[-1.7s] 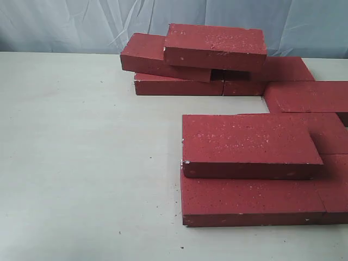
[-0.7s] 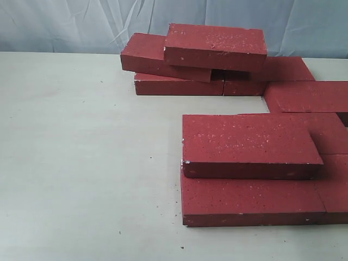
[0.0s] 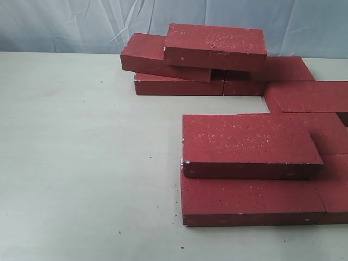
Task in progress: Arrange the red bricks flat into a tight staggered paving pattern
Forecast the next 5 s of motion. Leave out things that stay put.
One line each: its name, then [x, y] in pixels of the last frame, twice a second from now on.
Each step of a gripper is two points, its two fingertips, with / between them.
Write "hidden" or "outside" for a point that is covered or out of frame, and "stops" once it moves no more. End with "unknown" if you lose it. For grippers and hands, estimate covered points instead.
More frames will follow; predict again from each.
red brick: [250, 146] [250, 146] [250, 146] [250, 146] [250, 146] [250, 146] [247, 144] [220, 120] [180, 103] [163, 105] [161, 104]
robot's left gripper: outside [12, 59]/[12, 59] [80, 123]/[80, 123] [141, 139]/[141, 139] [162, 147]/[163, 147] [171, 150]/[172, 150] [179, 150]/[179, 151] [154, 121]/[154, 121] [114, 107]/[114, 107] [108, 109]/[108, 109] [108, 105]/[108, 106]
robot's right gripper: outside outside outside [346, 125]/[346, 125] [326, 142]/[326, 142] [314, 147]/[314, 147] [308, 148]/[308, 148] [283, 119]/[283, 119] [235, 101]/[235, 101] [214, 106]/[214, 106] [211, 106]/[211, 106]

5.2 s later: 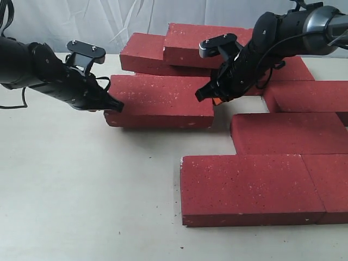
red brick: [160, 102] [160, 109] [160, 109] [160, 109] [162, 107] [164, 105] [168, 104] [175, 104] [176, 104] [179, 104] [181, 104]
robot's left gripper: [108, 105]/[108, 105] [95, 105]/[95, 105] [83, 110]/[84, 110] [91, 116]/[92, 116] [99, 112]/[99, 112] [110, 109]/[110, 110] [116, 107]/[116, 107] [125, 105]/[125, 105] [115, 108]/[116, 108] [127, 111]/[127, 111] [131, 109]/[131, 110]
robot's right gripper: [212, 104]/[212, 104] [218, 104]/[218, 104] [185, 118]/[185, 118] [174, 131]/[174, 131] [179, 131]/[179, 131] [180, 122]/[180, 122] [180, 120]/[180, 120] [182, 116]/[182, 116] [178, 127]/[178, 127] [182, 127]/[182, 127] [185, 125]/[185, 125]

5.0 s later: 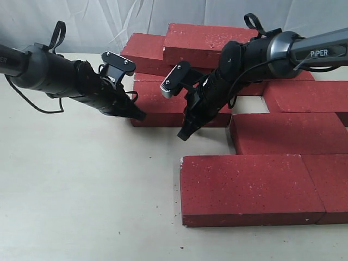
red brick: [181, 104] [181, 104] [181, 104] [182, 104] [183, 105] [184, 105] [185, 106] [187, 105] [195, 106] [198, 106] [199, 106]
robot's left gripper: [131, 109]/[131, 110] [131, 110]/[131, 110] [131, 110]/[131, 110] [131, 110]/[131, 110] [131, 110]/[131, 110] [131, 110]/[131, 110] [134, 97]/[134, 98] [140, 101]/[141, 101] [142, 103]/[143, 103] [138, 104]/[138, 104] [147, 106]/[147, 106]
robot's right gripper: [185, 125]/[185, 125] [187, 121]/[187, 121] [208, 123]/[208, 123] [215, 122]/[215, 122] [217, 120]/[217, 120] [219, 121]/[219, 121] [226, 102]/[226, 102] [236, 96]/[236, 96] [229, 97]/[229, 97] [230, 97]/[230, 97] [246, 92]/[246, 92]

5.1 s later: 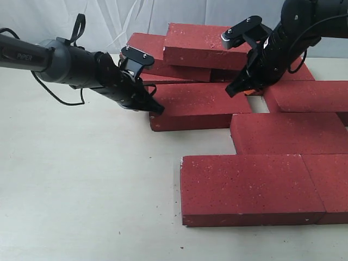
red brick: [200, 106] [205, 105] [211, 104] [222, 104] [226, 104] stops
robot's left gripper: [149, 106]/[150, 106] [154, 101]/[154, 101] [160, 104]/[160, 104] [172, 100]/[172, 100] [178, 101]/[179, 101] [170, 105]/[170, 105] [153, 92]/[153, 92] [141, 33]/[141, 33] [151, 40]/[151, 40] [159, 44]/[160, 44] [165, 42]/[165, 42]
robot's right gripper: [246, 92]/[246, 92] [256, 81]/[256, 81] [255, 80]/[255, 80] [255, 80]/[255, 80] [255, 80]/[255, 80] [255, 80]/[255, 80] [234, 76]/[234, 76] [280, 26]/[280, 26] [276, 51]/[276, 51] [267, 50]/[267, 50] [264, 50]/[264, 50]

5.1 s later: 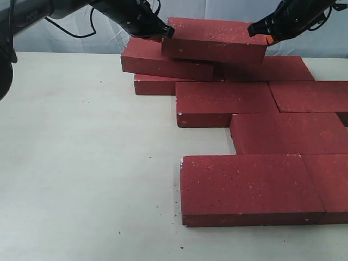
red brick: [214, 40] [206, 27] [177, 62] [136, 94] [115, 109] [107, 122] [107, 136] [107, 136] [109, 136] stops
robot's left gripper: [164, 39]/[164, 39] [150, 27]/[151, 27] [116, 57]/[116, 57] [67, 105]/[68, 105] [61, 98]/[61, 98] [43, 126]/[44, 126] [32, 108]/[32, 108] [47, 126]/[48, 126] [57, 134]/[58, 134] [57, 132]/[57, 132] [57, 137]/[57, 137]
robot's right gripper: [265, 45]/[265, 45] [262, 28]/[262, 28] [237, 65]/[237, 65] [185, 97]/[185, 97] [172, 130]/[172, 130] [166, 122]/[166, 122] [180, 130]/[180, 130] [176, 132]/[176, 132] [174, 131]/[174, 131] [169, 136]/[169, 136] [172, 135]/[172, 135]

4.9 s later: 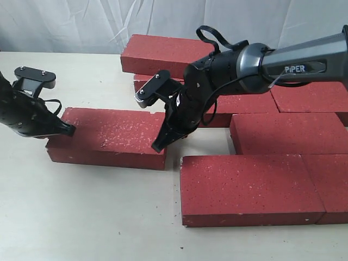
red brick: [109, 138] [111, 141] [117, 141] [119, 141] [119, 141] [123, 141] [123, 141] [124, 140] [129, 140] [134, 141] [138, 141]
robot's left gripper: [57, 135]/[57, 135] [58, 144]/[58, 144] [62, 140]/[63, 140] [54, 129]/[54, 129] [69, 139]/[69, 139] [71, 139]/[72, 139] [72, 136]/[73, 136] [72, 136]/[73, 136] [72, 136]/[73, 136] [80, 137]/[80, 137] [83, 134]/[83, 134]
robot's right gripper: [171, 136]/[171, 136] [179, 137]/[179, 137] [189, 131]/[189, 131] [211, 120]/[211, 120] [200, 129]/[200, 129] [201, 131]/[201, 131] [162, 167]/[162, 167] [162, 160]/[162, 160] [166, 152]/[166, 152] [211, 119]/[211, 119] [212, 118]/[212, 118]

